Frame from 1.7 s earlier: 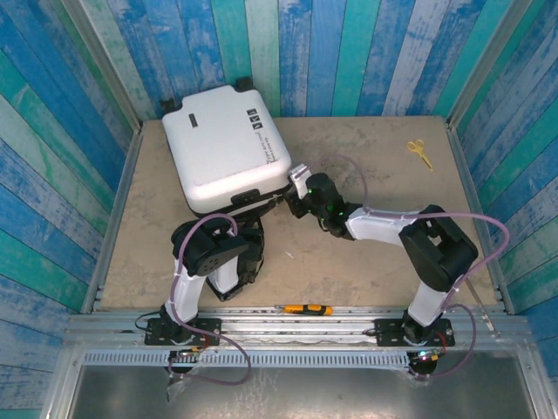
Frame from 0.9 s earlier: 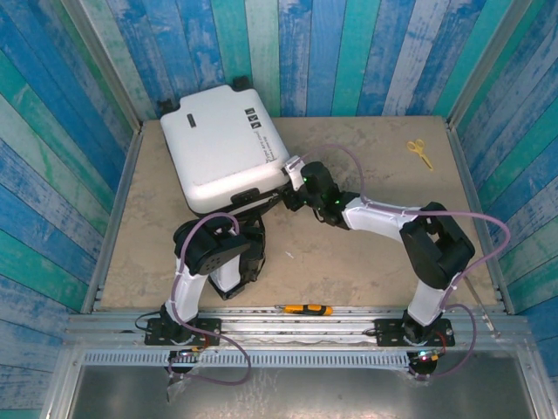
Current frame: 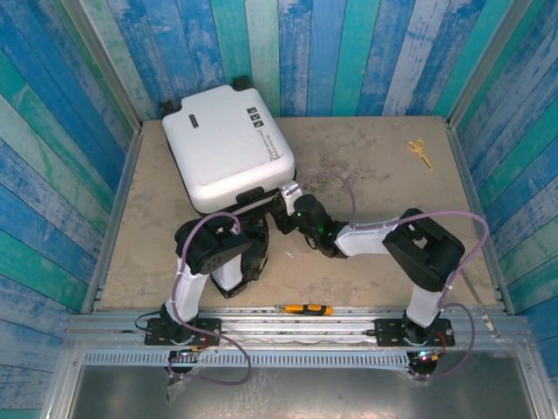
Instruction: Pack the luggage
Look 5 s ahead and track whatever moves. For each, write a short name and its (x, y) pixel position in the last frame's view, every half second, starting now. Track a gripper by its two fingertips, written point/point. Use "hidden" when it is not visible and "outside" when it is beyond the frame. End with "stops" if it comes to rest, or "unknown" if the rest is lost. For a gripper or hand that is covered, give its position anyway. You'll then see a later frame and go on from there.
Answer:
robot's right gripper: (270, 208)/(284, 200) (275, 198)/(287, 193) (277, 196)/(286, 193) (276, 194)/(277, 194) (278, 196)/(279, 196) (274, 202)/(275, 202) (281, 203)/(293, 196) (270, 206)/(283, 199) (273, 194)/(282, 190) (277, 192)/(279, 192) (283, 193)/(283, 193)

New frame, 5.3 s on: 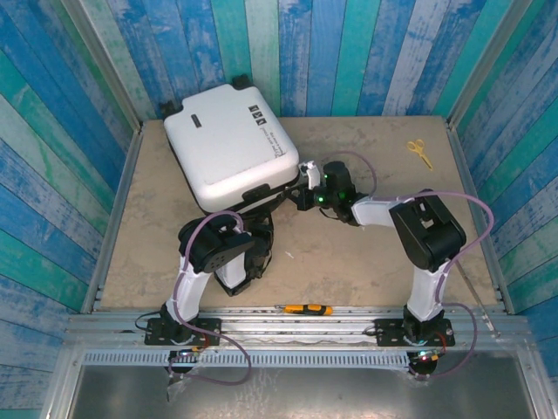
white hard-shell suitcase: (231, 149) (231, 149) (231, 149) (236, 153) (234, 157) (234, 157) (234, 158) (234, 158) (233, 159) (231, 164) (226, 172)
robot's left gripper: (267, 217)/(267, 215) (267, 217)/(267, 214) (267, 218)/(267, 215) (263, 226)/(263, 223) (257, 232)/(257, 229) (256, 231)/(257, 228) (256, 232)/(257, 229) (256, 233)/(257, 230) (256, 233)/(256, 230) (251, 240)/(252, 236) (231, 250)/(232, 246)
robot's right gripper: (286, 193)/(286, 193) (281, 194)/(281, 194) (290, 193)/(290, 193) (308, 190)/(308, 190) (322, 166)/(322, 166) (321, 191)/(333, 183) (307, 205)/(318, 193) (300, 198)/(311, 185) (298, 203)/(307, 189) (298, 206)/(303, 192) (298, 213)/(304, 198)

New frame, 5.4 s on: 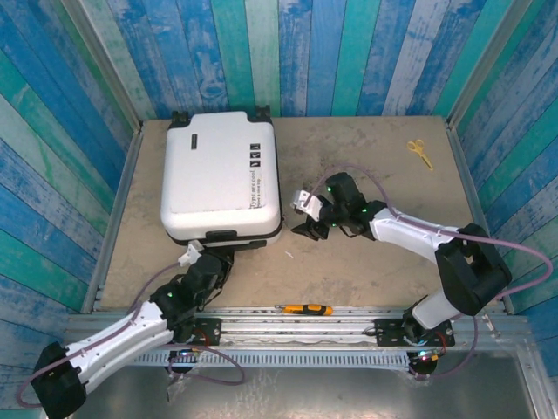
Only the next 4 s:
white hard-shell suitcase: (221, 178) (221, 178) (221, 177) (221, 176) (229, 155) (235, 143) stops
robot's left gripper: (231, 253)/(233, 250) (231, 253)/(233, 249) (230, 253)/(232, 249) (230, 252)/(231, 248) (240, 228)/(243, 224) (246, 212)/(272, 204) (150, 223)/(182, 211) (135, 231)/(161, 212) (163, 201)/(191, 194)
robot's right gripper: (293, 230)/(297, 212) (286, 229)/(291, 211) (283, 223)/(288, 207) (288, 206)/(296, 192) (318, 182)/(331, 171) (362, 191)/(387, 185) (375, 198)/(407, 195) (369, 194)/(401, 189) (374, 194)/(404, 190)

